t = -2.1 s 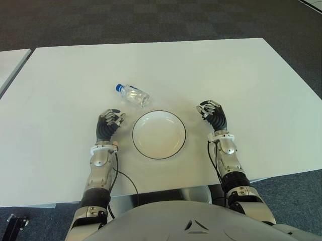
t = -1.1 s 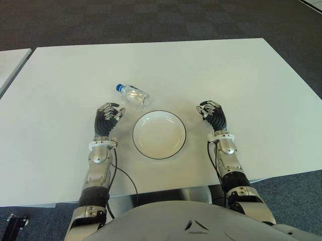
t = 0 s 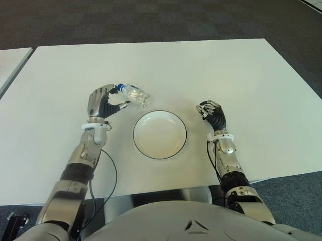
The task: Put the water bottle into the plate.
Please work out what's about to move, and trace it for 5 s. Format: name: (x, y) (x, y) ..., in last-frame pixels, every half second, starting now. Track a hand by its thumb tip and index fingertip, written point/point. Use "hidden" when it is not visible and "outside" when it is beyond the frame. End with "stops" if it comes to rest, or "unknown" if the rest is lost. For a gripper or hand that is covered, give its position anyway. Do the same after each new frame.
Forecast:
clear water bottle with blue cap: (134, 95) (134, 95) (134, 95) (134, 95) (134, 94) (138, 92) (142, 90) (142, 89) stops
left robot hand: (129, 102)/(118, 89) (132, 99)/(117, 76) (134, 101)/(121, 78) (134, 103)/(122, 81) (134, 105)/(124, 85) (135, 105)/(126, 86) (136, 106)/(129, 86) (137, 106)/(131, 83) (135, 105)/(131, 82) (134, 101)/(131, 78) (133, 96)/(131, 73)

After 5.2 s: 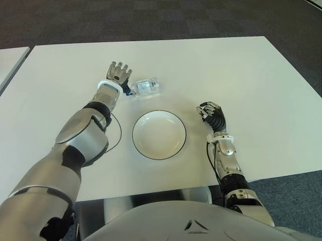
clear water bottle with blue cap: (144, 88) (143, 85) (141, 83) (140, 81) (140, 80) (139, 80) (139, 80) (138, 80) (137, 82) (136, 85) (136, 88)
left robot hand: (132, 94)/(131, 71) (137, 90)/(134, 67) (142, 86)/(136, 64) (146, 86)/(140, 64) (149, 88)/(144, 67) (150, 91)/(145, 70) (150, 92)/(143, 73) (150, 90)/(142, 72) (147, 90)/(139, 75) (144, 92)/(136, 79) (140, 92)/(133, 81)
right robot hand: (197, 107)/(200, 105) (197, 108)/(200, 105) (198, 108)/(201, 105) (198, 108)/(201, 106) (199, 108)/(202, 106) (201, 108)/(204, 106) (203, 108)/(206, 106) stops

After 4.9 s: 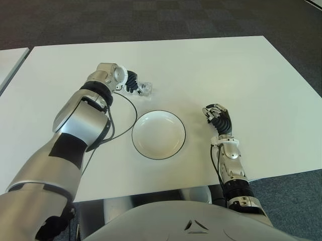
clear water bottle with blue cap: (136, 88) (136, 88) (136, 88) (136, 88) (136, 88) (136, 88) (137, 88) (135, 92) (134, 97) stops
left robot hand: (142, 94)/(134, 83) (140, 79)/(134, 67) (144, 66)/(138, 49) (147, 69)/(144, 46) (146, 74)/(143, 51) (142, 85)/(141, 64) (139, 96)/(139, 77) (138, 102)/(139, 82) (138, 107)/(138, 87) (140, 107)/(139, 87) (141, 107)/(140, 87)

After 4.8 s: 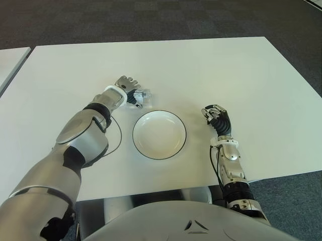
clear water bottle with blue cap: (135, 96) (135, 96) (134, 96) (131, 96) (131, 96) (131, 95) (126, 76) (128, 62) (143, 61) (160, 95) (161, 113)
left robot hand: (141, 107)/(140, 86) (141, 107)/(139, 87) (139, 108)/(137, 87) (139, 107)/(134, 87) (140, 106)/(132, 87) (139, 106)/(131, 87) (135, 88)/(125, 65) (137, 76)/(128, 50) (149, 77)/(149, 48) (160, 110)/(168, 84) (158, 127)/(170, 103)

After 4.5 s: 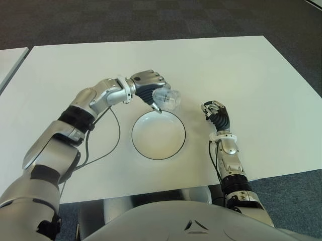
clear water bottle with blue cap: (161, 97) (161, 115) (162, 132) (163, 142) (165, 143) (167, 143) (167, 143) (167, 142) (168, 141) (172, 138) (173, 135)
white plate with dark rim: (159, 135) (159, 135) (160, 136) (162, 136) (165, 137) (168, 138) stops
left robot hand: (161, 112)/(170, 87) (158, 128)/(170, 104) (154, 143)/(170, 121) (153, 153)/(173, 133) (157, 153)/(181, 136) (159, 153)/(185, 138) (159, 153)/(186, 137) (159, 154)/(187, 136) (163, 151)/(191, 133) (167, 148)/(195, 127) (179, 131)/(203, 103)

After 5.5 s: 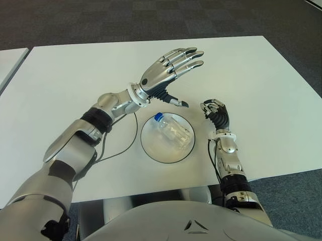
left robot hand: (188, 106)/(203, 63) (175, 100)/(175, 60) (158, 72)/(146, 41) (139, 87)/(134, 68) (131, 92)/(125, 76) (131, 104)/(120, 91) (129, 104)/(122, 98) (131, 106)/(124, 103) (131, 106)/(125, 103) (132, 110)/(126, 107) (132, 108)/(127, 106)

